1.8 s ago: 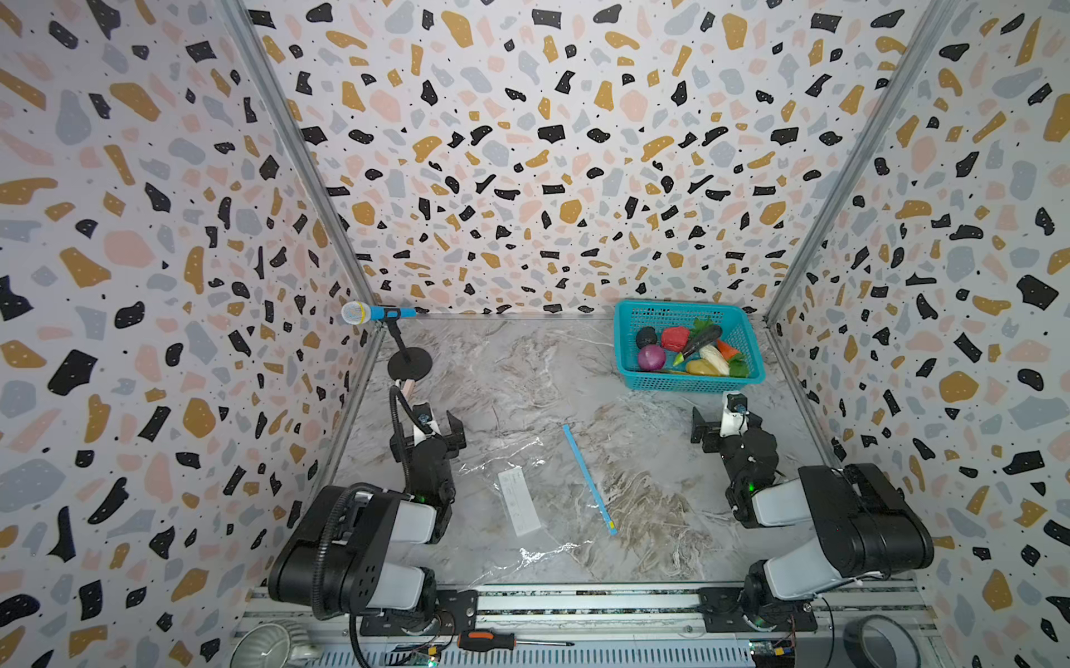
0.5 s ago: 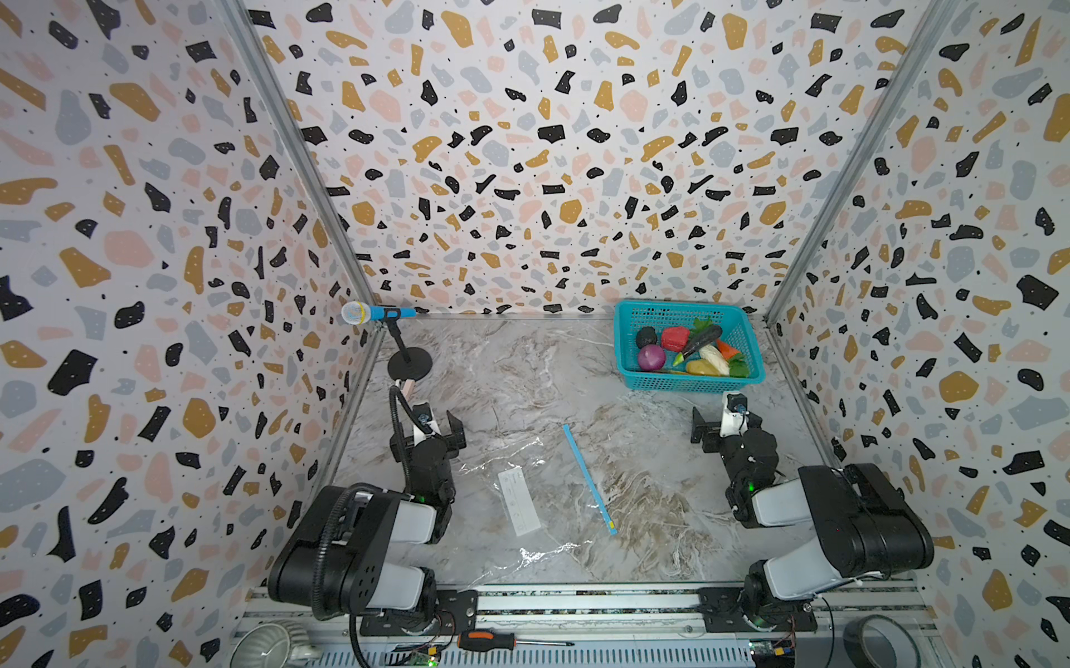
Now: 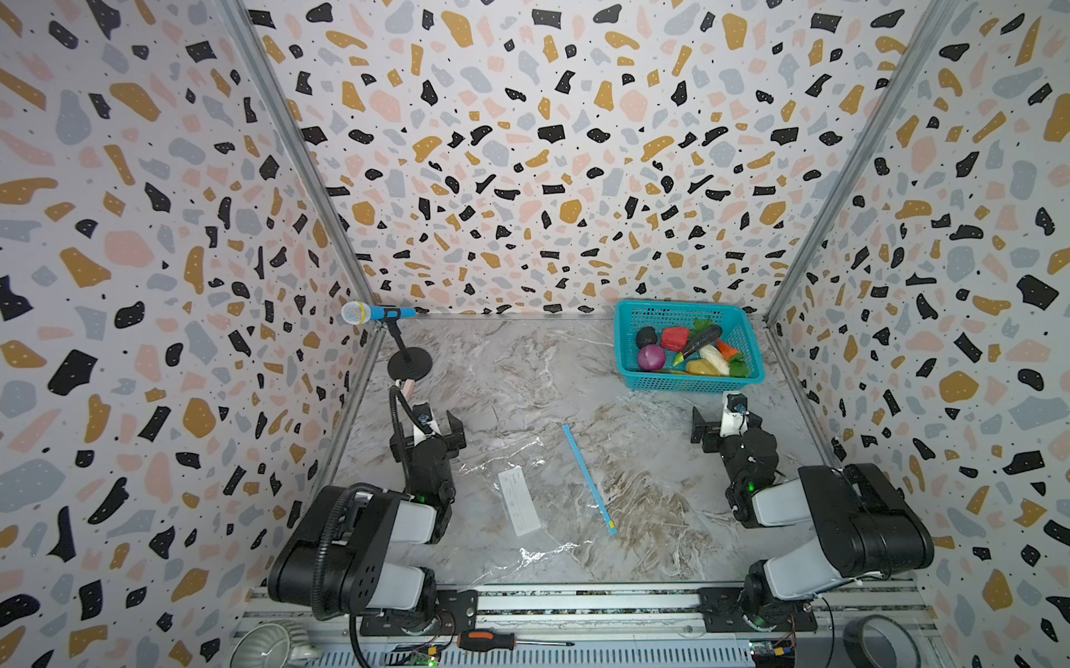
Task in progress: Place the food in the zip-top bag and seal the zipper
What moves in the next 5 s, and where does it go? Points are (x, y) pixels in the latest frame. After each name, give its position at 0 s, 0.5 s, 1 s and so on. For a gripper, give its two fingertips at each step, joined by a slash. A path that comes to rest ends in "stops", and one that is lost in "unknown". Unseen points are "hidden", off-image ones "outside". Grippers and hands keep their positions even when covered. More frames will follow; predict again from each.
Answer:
clear zip-top bag with blue zipper: (527, 499) (527, 499) (527, 499) (527, 499) (527, 499) (528, 498) (531, 496) (535, 493) (538, 478) stops
robot's left gripper: (402, 424)/(445, 413) (402, 424)/(445, 412) (394, 408)/(437, 389) (424, 427)/(465, 407) (448, 455)/(489, 440) (438, 480)/(476, 456) (444, 491)/(479, 465) (456, 474)/(491, 452) (459, 454)/(496, 436) (486, 447)/(513, 439) (508, 469)/(530, 464)
robot's right gripper: (697, 409)/(737, 408) (696, 410)/(737, 408) (682, 392)/(726, 387) (607, 432)/(643, 414) (590, 466)/(620, 449) (583, 485)/(608, 472) (580, 492)/(599, 482) (577, 486)/(595, 478) (580, 470)/(597, 464) (600, 475)/(614, 474) (602, 479)/(612, 478)

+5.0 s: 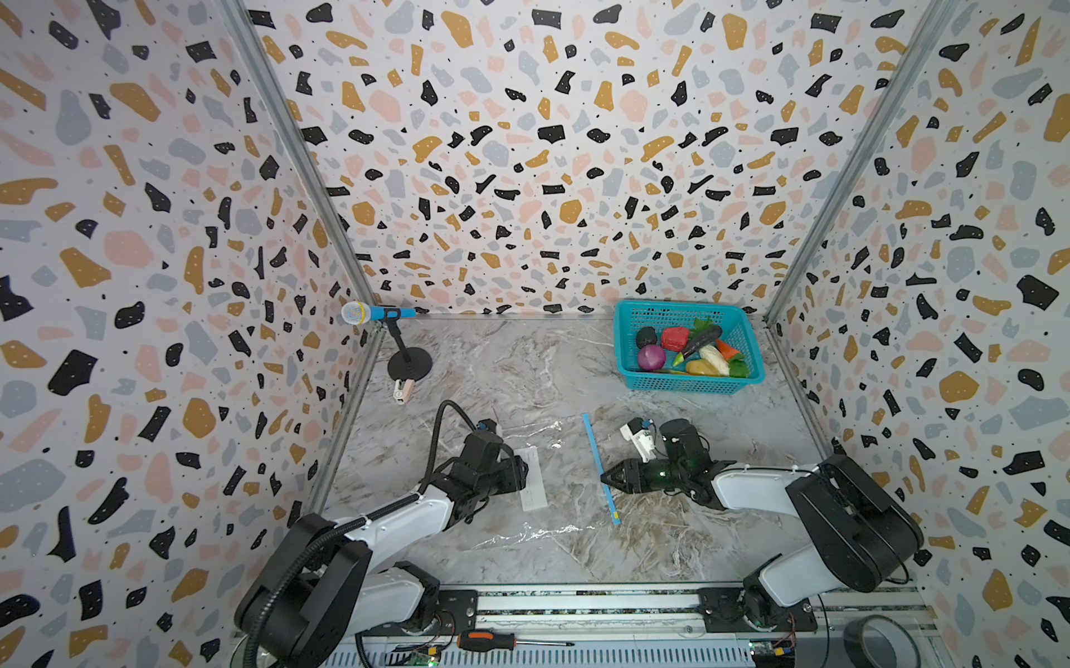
clear zip-top bag with blue zipper: (538, 478) (538, 478) (538, 478) (536, 478) (527, 478) (518, 475) (517, 469) (516, 464) (514, 462) stops
robot's left gripper: (508, 469)/(530, 464) (509, 472)/(530, 468) (509, 472)/(531, 467) (509, 472)/(531, 467) (529, 449)/(551, 444) (560, 436)/(582, 434) (566, 446)/(584, 445) (573, 446)/(578, 446) (573, 447)/(573, 447) (568, 441)/(568, 441) (565, 433)/(565, 433)
robot's right gripper: (602, 479)/(612, 478) (600, 486)/(607, 485) (599, 483)/(602, 483) (593, 484)/(593, 484) (587, 482)/(587, 482) (578, 476)/(579, 475) (577, 474)/(578, 474) (575, 472)/(575, 472) (574, 472)/(574, 471) (581, 458)/(593, 449) (570, 436)/(579, 433)

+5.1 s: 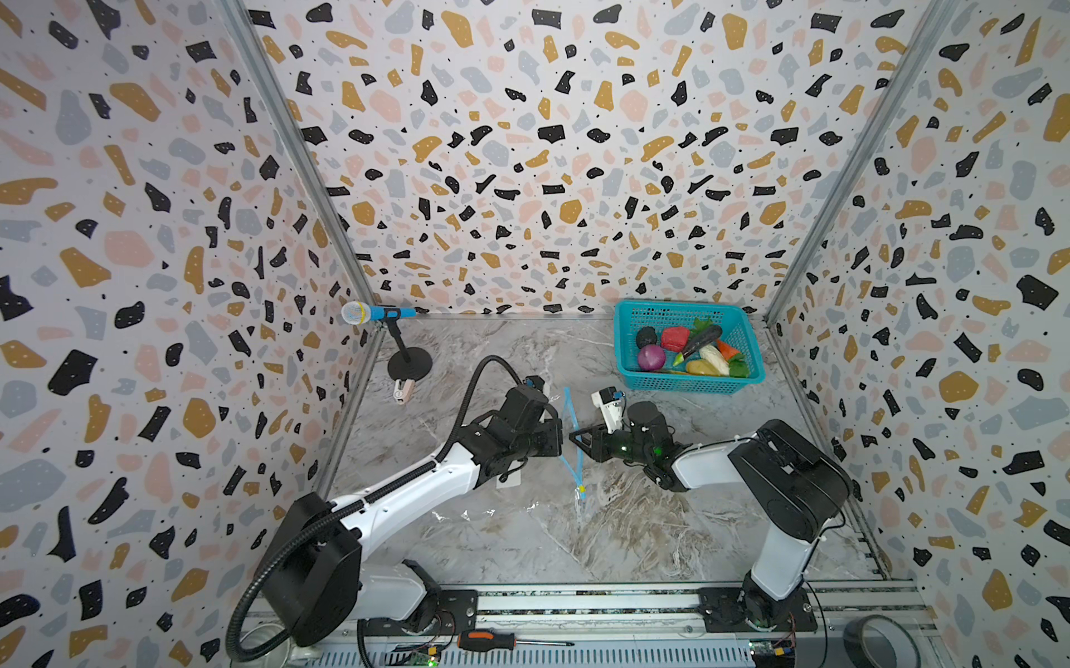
robot's right gripper: (571, 436)/(576, 434) (572, 431)/(573, 430) (571, 436)/(571, 436) (570, 436)/(570, 436) (569, 433)/(569, 433) (566, 423)/(570, 422) (556, 426)/(568, 421) (564, 429)/(577, 426) (565, 433)/(578, 431) (566, 435)/(585, 431) (598, 396)/(618, 394)

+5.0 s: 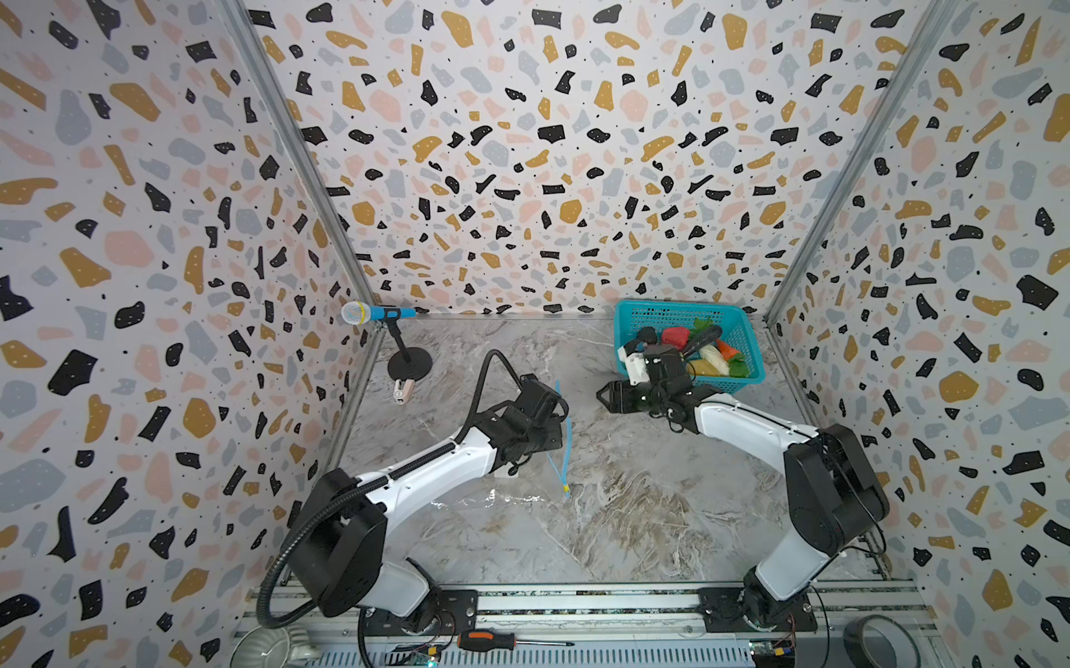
clear zip-top bag with blue zipper: (510, 444) (516, 442) (520, 439) (522, 437) (522, 436) (523, 436) (525, 436) stops
robot's left gripper: (553, 429)/(553, 429) (561, 426)/(561, 426) (566, 419)/(566, 419) (568, 418)/(568, 418) (568, 417)/(568, 417) (570, 417)/(570, 417) (573, 417)/(573, 417) stops
robot's right gripper: (598, 396)/(618, 394) (640, 342)/(662, 342) (658, 356)/(679, 355) (664, 364)/(686, 362) (656, 379)/(678, 376) (655, 382)/(678, 380) (701, 372)/(724, 376) (698, 388)/(721, 391) (652, 353)/(679, 353) (639, 369)/(666, 368) (636, 375)/(662, 374)

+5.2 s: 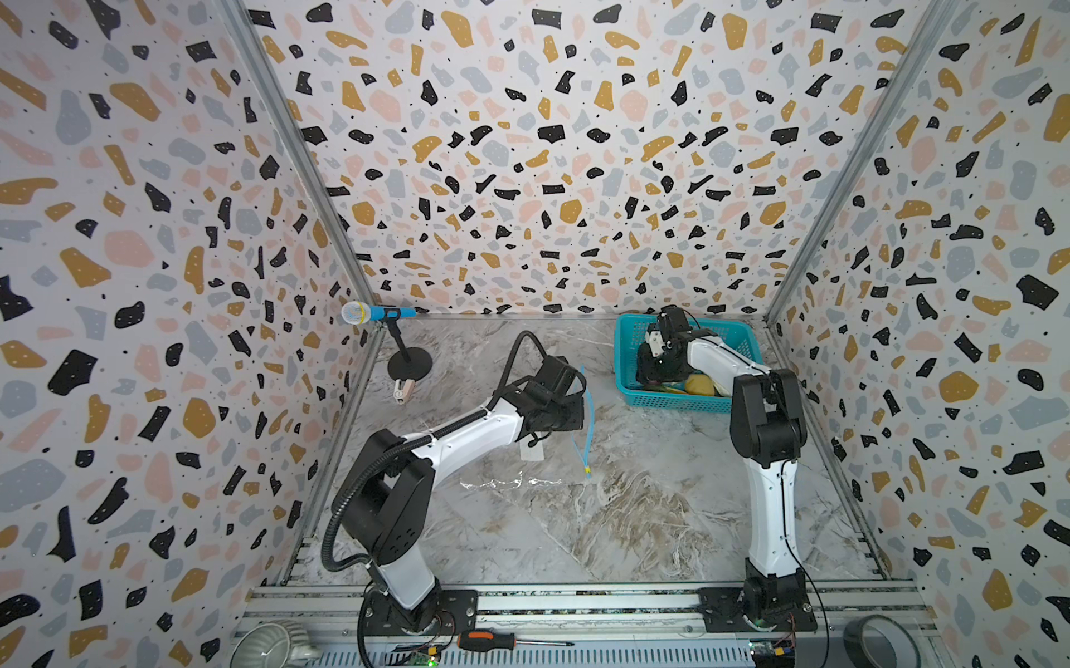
purple toy onion: (649, 376) (649, 374) (647, 363) (640, 366) (627, 378) (610, 394) (594, 409) (592, 411) (592, 412) hidden hidden
robot's right gripper: (637, 378)/(659, 377) (637, 375)/(659, 374) (636, 363)/(658, 363) (630, 362)/(650, 358) (599, 398)/(612, 387) (579, 412)/(590, 400) (579, 419)/(590, 408) (580, 427)/(591, 415) (577, 428)/(588, 417) (577, 430)/(591, 417) (583, 424)/(598, 412)

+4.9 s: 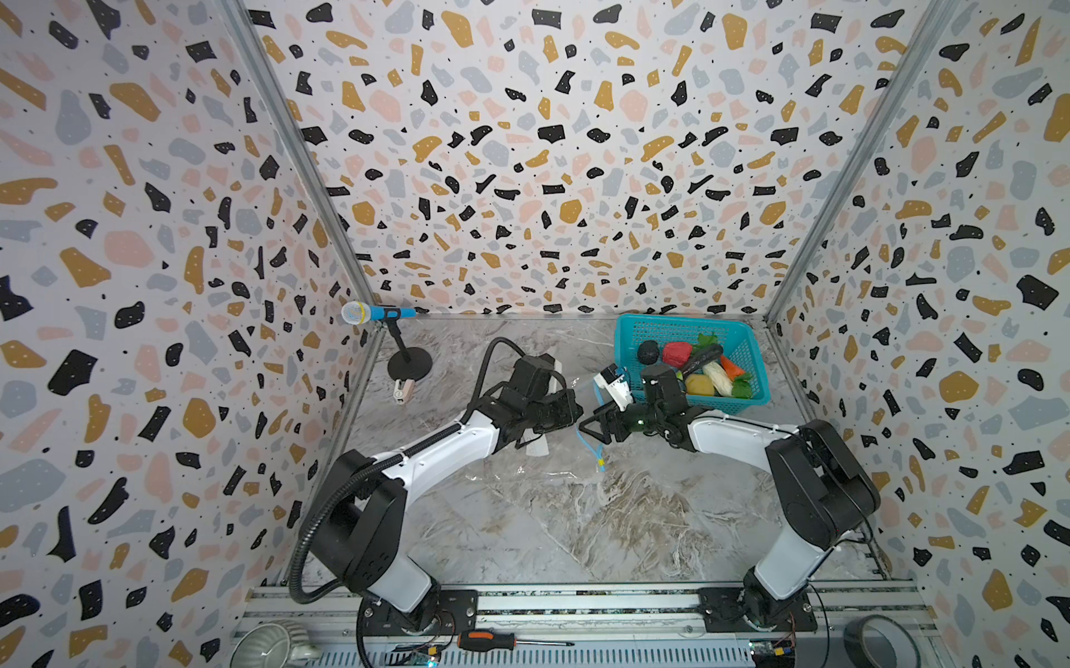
dark toy avocado: (649, 352) (649, 352) (649, 352) (649, 352) (646, 352) (643, 352) (641, 352) (644, 353) (647, 362) (620, 387) (606, 398)
robot's right gripper: (579, 427)/(594, 415) (627, 374)/(648, 372) (652, 341)/(674, 342) (643, 347)/(665, 346) (635, 343)/(656, 341) (628, 348)/(651, 345) (629, 352)/(647, 349) (633, 349)/(651, 347) (639, 354)/(657, 355) (604, 388)/(617, 388) (592, 394)/(603, 395)

